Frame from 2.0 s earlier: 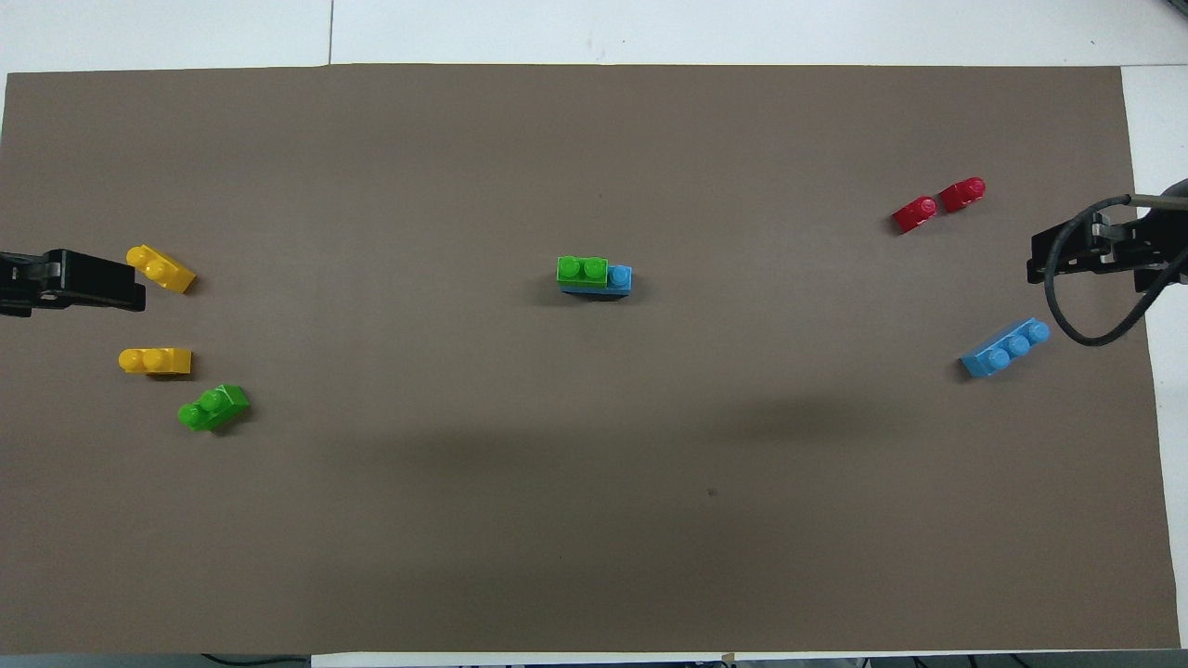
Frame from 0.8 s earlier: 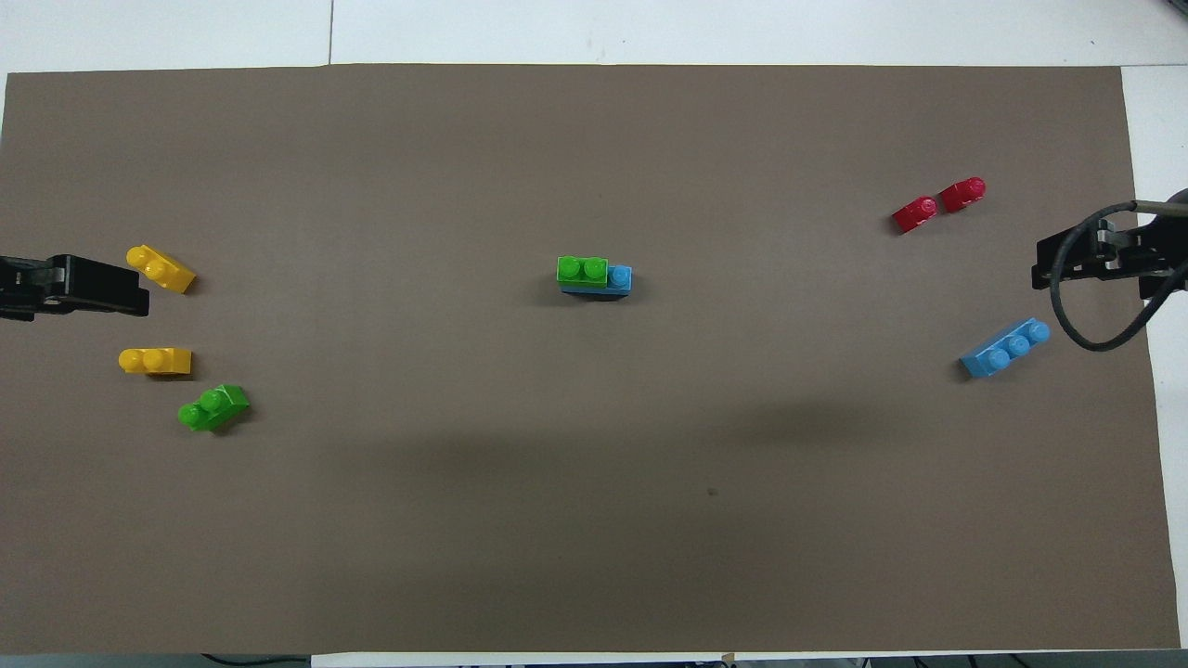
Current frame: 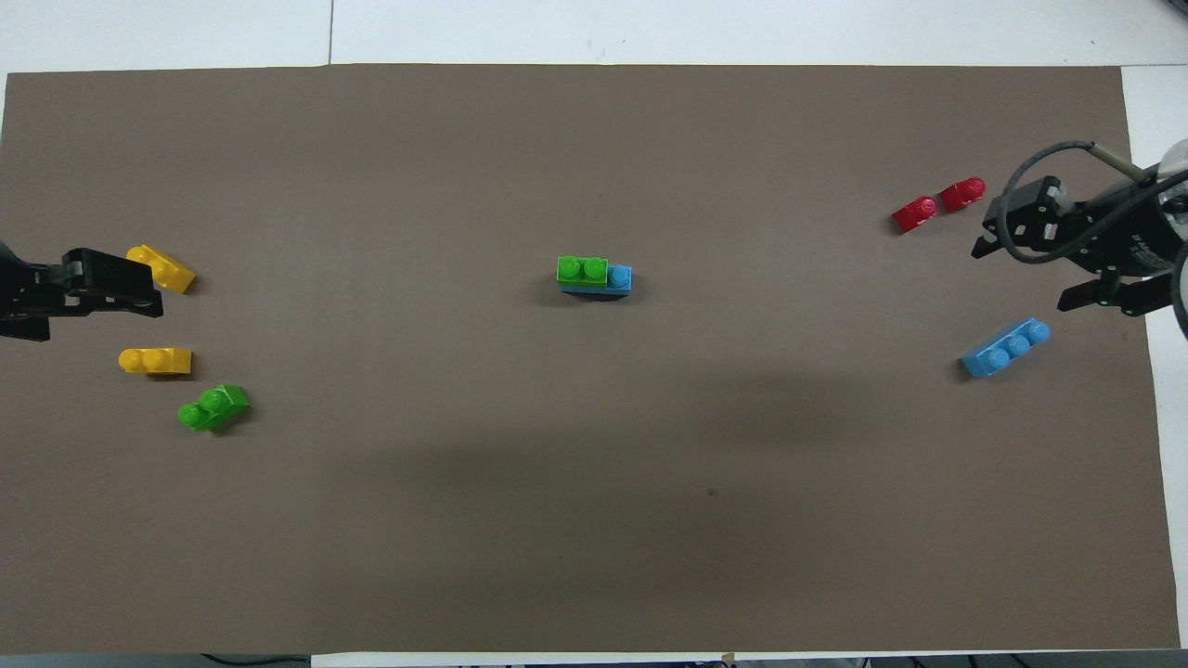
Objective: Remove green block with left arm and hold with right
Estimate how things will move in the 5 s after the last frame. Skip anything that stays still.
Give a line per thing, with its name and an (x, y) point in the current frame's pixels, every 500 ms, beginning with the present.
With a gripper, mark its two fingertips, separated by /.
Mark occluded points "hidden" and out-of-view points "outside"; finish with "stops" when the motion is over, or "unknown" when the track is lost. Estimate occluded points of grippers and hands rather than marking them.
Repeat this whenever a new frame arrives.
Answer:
robot's left gripper: (177, 301)/(72, 339) (326, 297)/(264, 378) (426, 303)/(401, 393) (496, 293)/(486, 377) (527, 258)/(532, 336) (545, 233)/(553, 304) (554, 219)/(563, 290) (560, 227)/(570, 296) (572, 246)/(581, 313) stops
robot's right gripper: (1023, 296)/(952, 239) (877, 284)/(839, 207) (764, 279)/(747, 202) (708, 280)/(696, 208) (684, 282)/(675, 215) (646, 289)/(637, 222) (632, 296)/(623, 231) (620, 301)/(611, 238) (617, 300)/(610, 236) (615, 293)/(610, 250) (603, 288)/(600, 265)

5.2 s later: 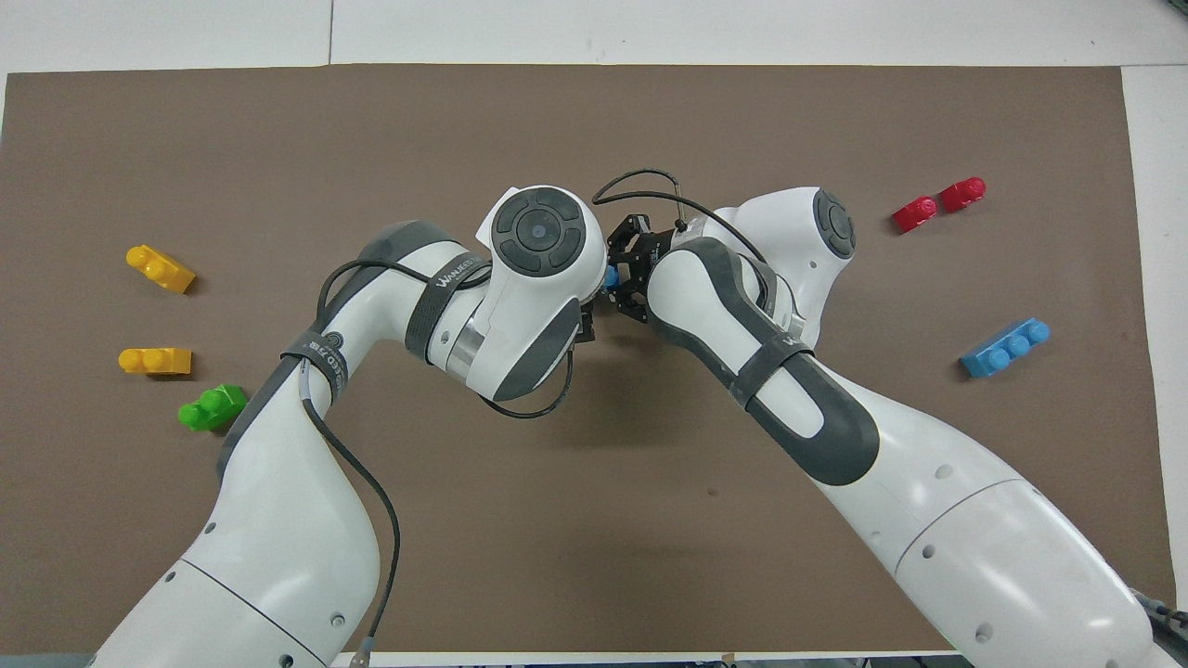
green block: hidden hidden hidden hidden (473, 259) (332, 265) (271, 286) (267, 295) (263, 293) stops
long blue block: (588, 278) (588, 278) (588, 278) (589, 278) (618, 270) (743, 250) (860, 272) (922, 288) (919, 287) stops
robot's left gripper: (573, 253)/(582, 317) (569, 264)/(578, 323) (565, 269)/(567, 293) (537, 241)/(540, 268) (451, 243)/(446, 271) (323, 249)/(313, 275) (258, 272)/(244, 294) (270, 278)/(256, 297) (263, 277)/(249, 296) (260, 274)/(244, 294) (264, 255)/(223, 306)
robot's right gripper: (601, 289)/(598, 266) (603, 289)/(599, 265) (602, 289)/(598, 266) (604, 286)/(600, 263) (635, 275)/(630, 251) (767, 254)/(757, 231) (892, 277)/(879, 256) (936, 287)/(923, 266) (929, 285)/(916, 265) stops

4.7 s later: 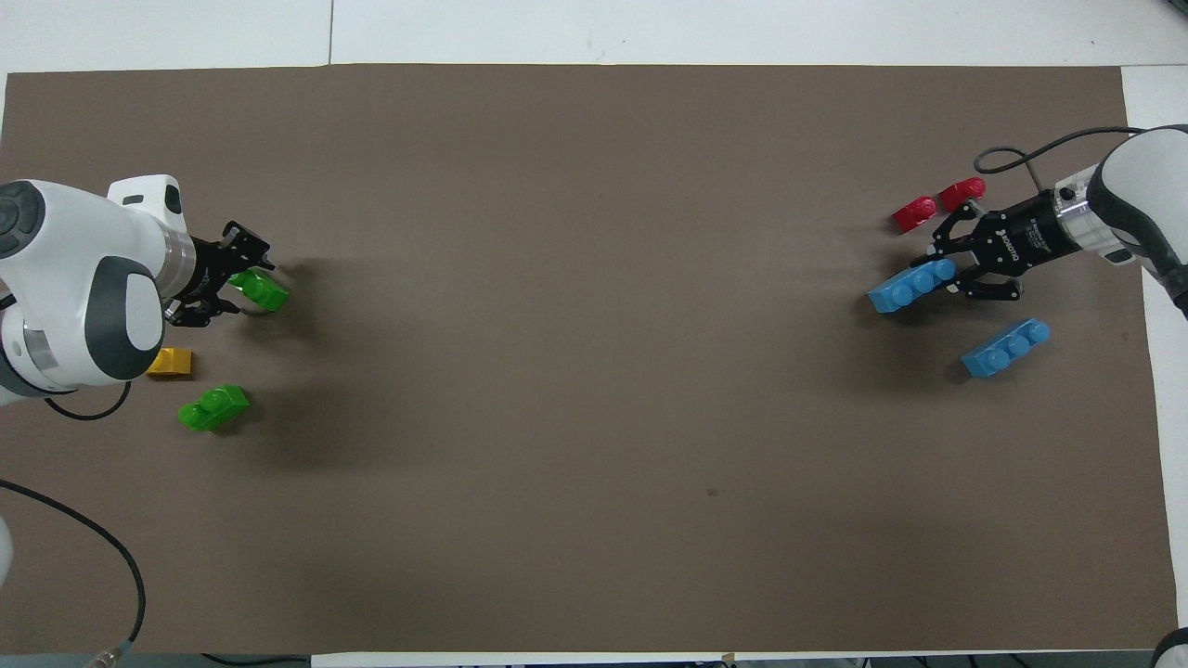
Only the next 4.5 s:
robot's left gripper: (263, 266)/(233, 303) (252, 245)/(209, 298) (206, 215)/(148, 268) (160, 209)/(70, 233) (148, 274)/(41, 283) (134, 287)/(27, 292) (136, 309)/(30, 315) stops
robot's right gripper: (925, 286)/(914, 265) (922, 293)/(910, 272) (920, 298)/(908, 277) (920, 298)/(908, 278) (929, 307)/(907, 270) (962, 297)/(926, 242) (1006, 269)/(955, 216) (1081, 244)/(1000, 217) (1154, 281)/(1056, 275) (1159, 292)/(1056, 294)

